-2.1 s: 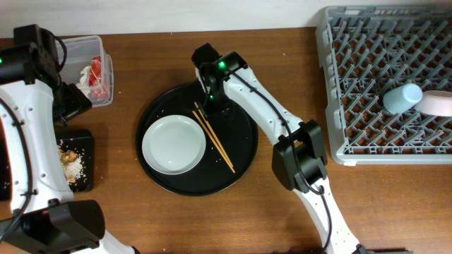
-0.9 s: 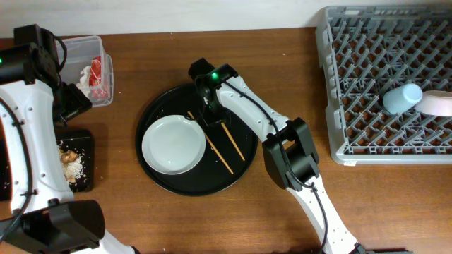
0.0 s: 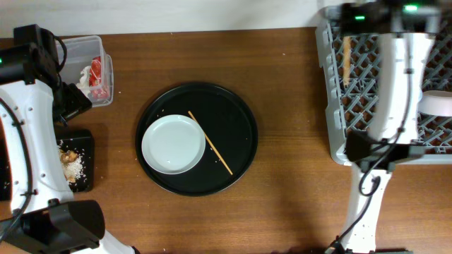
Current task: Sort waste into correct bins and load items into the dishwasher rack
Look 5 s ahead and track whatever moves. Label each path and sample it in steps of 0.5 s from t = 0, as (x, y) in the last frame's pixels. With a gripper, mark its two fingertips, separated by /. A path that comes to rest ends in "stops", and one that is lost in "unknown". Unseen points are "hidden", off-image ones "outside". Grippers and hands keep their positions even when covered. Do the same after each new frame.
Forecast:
wooden chopstick: (347, 42) (363, 52) (342, 66) hidden (339, 68) stops
wooden chopstick: (210, 143) (210, 143) (210, 143) (210, 143) (210, 143) (210, 143) (210, 143) (210, 143) (212, 142) (219, 137) (231, 124)
robot's right gripper: (347, 23)/(347, 23) (352, 46)/(353, 46) (338, 53)/(352, 54) (253, 84)/(266, 79) (217, 136)/(229, 129) (205, 148)/(217, 139) (210, 147)/(222, 139) (210, 149)/(221, 141) (211, 143)/(220, 136) (216, 133)/(226, 127) (227, 124)/(230, 122)

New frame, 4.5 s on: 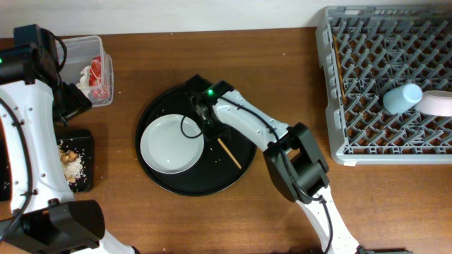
wooden chopstick: (218, 138) (230, 125) (242, 111) (273, 96) (310, 81) (339, 68) (339, 68) (339, 68) (339, 68) hidden (339, 68)
white round plate: (172, 144) (173, 145) (173, 145) (173, 145) (173, 145) (173, 145) (173, 145) (173, 145) (190, 126) (294, 43) (380, 27)
robot's right gripper: (215, 134)/(224, 128) (227, 124)/(231, 122) (236, 119)/(236, 118) (331, 38)/(332, 38) (342, 52)/(350, 51) (308, 60)/(321, 60) (191, 104)/(220, 90) (193, 132)/(203, 128) (203, 128)/(203, 128) (353, 27)/(353, 27) (427, 24)/(427, 24)

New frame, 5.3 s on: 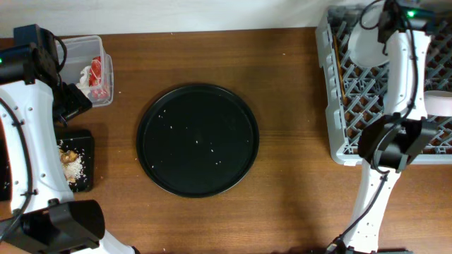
robot's right gripper: (406, 30)/(407, 30) (365, 29)/(402, 36) (370, 47)/(412, 68) (350, 99)/(395, 115) (317, 144)/(355, 155) (306, 149)/(342, 160) (293, 134)/(324, 138) (295, 156)/(326, 143) (311, 155)/(345, 149) (323, 154)/(361, 153) (322, 154)/(359, 152)

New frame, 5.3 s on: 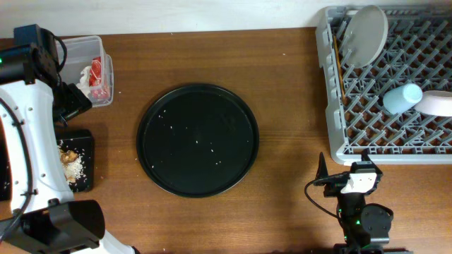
robot's left gripper: (38, 137)/(77, 114) (38, 137)/(77, 114) (37, 137)/(77, 114) (19, 145)/(64, 113) (50, 146)/(94, 119) (104, 150)/(144, 143) (112, 152)/(150, 149) (113, 158)/(152, 158) (109, 162)/(149, 160) (108, 164)/(146, 159) (105, 164)/(144, 160)

